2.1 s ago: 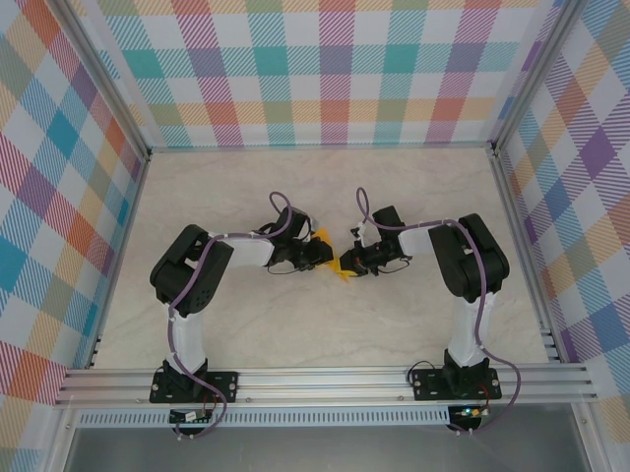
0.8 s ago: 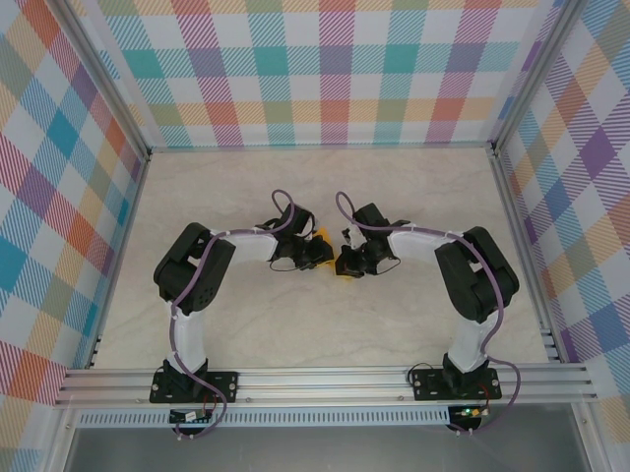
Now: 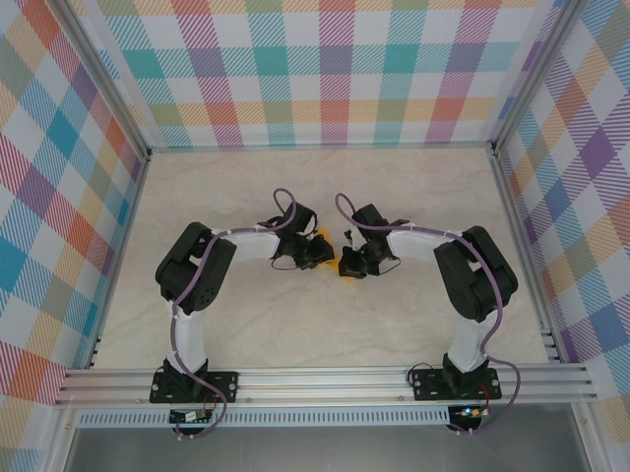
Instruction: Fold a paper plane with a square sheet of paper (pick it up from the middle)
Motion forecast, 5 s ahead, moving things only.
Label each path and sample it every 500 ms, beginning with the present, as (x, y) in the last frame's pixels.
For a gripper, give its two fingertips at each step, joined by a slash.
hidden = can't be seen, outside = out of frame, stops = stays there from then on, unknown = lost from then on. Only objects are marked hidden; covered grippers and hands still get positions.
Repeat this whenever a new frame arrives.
robot's left gripper: (329, 261)/(333, 260) (329, 261)/(333, 260) (329, 261)/(332, 260) (329, 261)/(332, 260) (329, 261)/(332, 260) (332, 260)/(337, 258) (335, 266)/(339, 264) (335, 265)/(339, 264) (334, 266)/(337, 265) (328, 256)/(331, 255) (322, 249)/(325, 249)

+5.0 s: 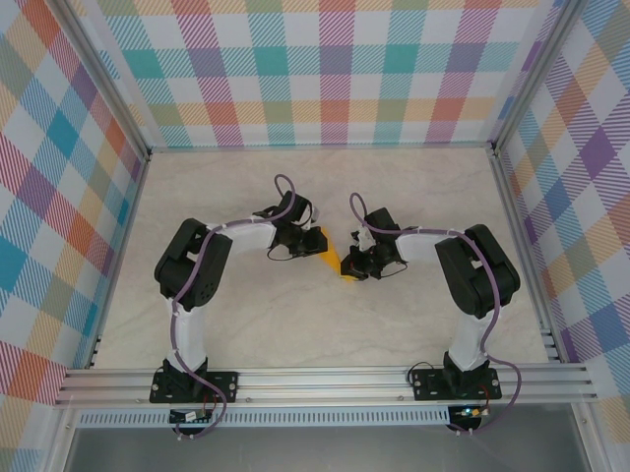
robot's left gripper: (322, 250)/(325, 249) (321, 250)/(323, 249) (312, 242)/(315, 241) (309, 240)/(312, 240) (306, 237)/(309, 236) (287, 223)/(289, 222) (319, 251)/(322, 250) (335, 266)/(337, 266) (333, 265)/(335, 264) (318, 250)/(320, 249) (309, 242)/(311, 242)

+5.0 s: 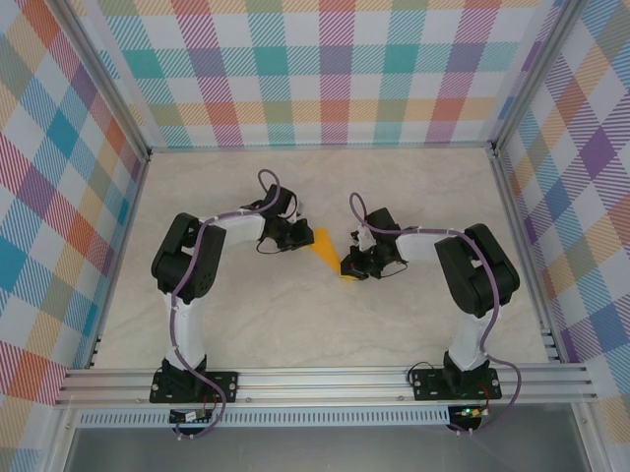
orange folded paper: (326, 251) (326, 251) (326, 251) (326, 251) (326, 251) (328, 252) (328, 251) (331, 247) (350, 249) (350, 263) (346, 267)
robot's left gripper: (309, 242)/(311, 242) (294, 230)/(296, 229) (272, 220)/(280, 217) (293, 244)/(318, 241) (317, 246)/(341, 247) (313, 252)/(325, 252) (316, 250)/(319, 250) (328, 230)/(328, 230) (341, 240)/(341, 240) (338, 254)/(338, 254) (336, 256)/(336, 256)
robot's right gripper: (342, 278)/(342, 278) (342, 278)/(342, 278) (342, 260)/(356, 264) (361, 254)/(389, 260) (382, 254)/(414, 263) (383, 257)/(415, 267) (383, 258)/(415, 268) (386, 256)/(417, 267) (378, 251)/(405, 263) (361, 262)/(376, 268) (343, 262)/(357, 266)

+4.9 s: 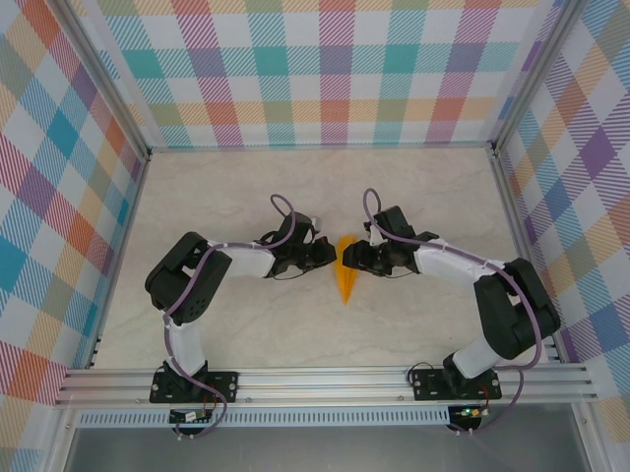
robot's left gripper: (336, 255)/(336, 255) (333, 259)/(333, 259) (329, 262)/(331, 261) (330, 262)/(330, 261) (330, 261)/(331, 261) (330, 261)/(331, 261) (330, 261)/(331, 261) (330, 261)/(331, 261) (330, 261)/(331, 261) (330, 261)/(331, 261) (319, 260)/(326, 257)
robot's right gripper: (344, 262)/(358, 266) (341, 268)/(356, 273) (341, 269)/(357, 274) (339, 268)/(354, 275) (336, 275)/(350, 282) (338, 273)/(352, 279) (337, 278)/(350, 283) (338, 274)/(350, 278) (337, 279)/(349, 283) (334, 280)/(347, 283) (341, 278)/(352, 280)

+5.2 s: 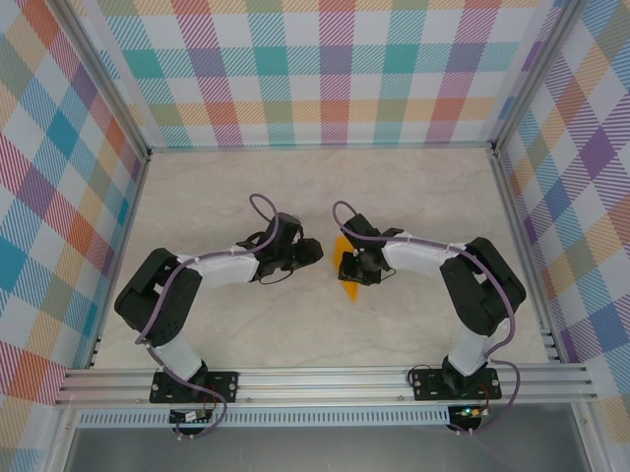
orange folded paper: (348, 265) (348, 263) (346, 263) (345, 263) (345, 263) (342, 251) (338, 233) stops
robot's left gripper: (308, 256)/(319, 252) (301, 259)/(313, 255) (298, 261)/(313, 255) (278, 263)/(302, 254) (272, 267)/(298, 257) (254, 266)/(285, 253) (238, 271)/(269, 257) (237, 273)/(268, 258) (227, 256)/(259, 240) (163, 248)/(197, 228) (175, 247)/(209, 236)
robot's right gripper: (344, 278)/(353, 280) (345, 272)/(355, 274) (346, 269)/(351, 270) (342, 272)/(349, 272) (343, 271)/(349, 272) (344, 265)/(346, 265) (338, 245)/(341, 244) (334, 245)/(341, 245) (331, 208)/(359, 210) (414, 210)/(451, 218) (432, 231)/(467, 238)

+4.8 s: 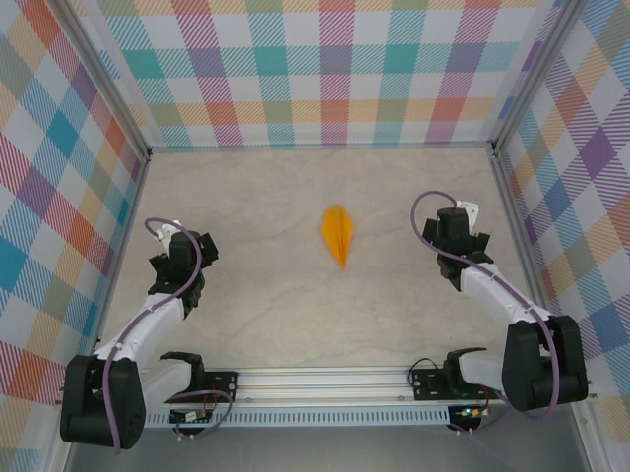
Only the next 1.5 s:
robot's left gripper: (165, 254)/(199, 239) (190, 240)/(224, 234) (199, 239)/(231, 235) (200, 232)/(233, 230)
robot's right gripper: (437, 226)/(473, 235) (423, 228)/(458, 231) (419, 229)/(452, 231) (419, 229)/(452, 231)

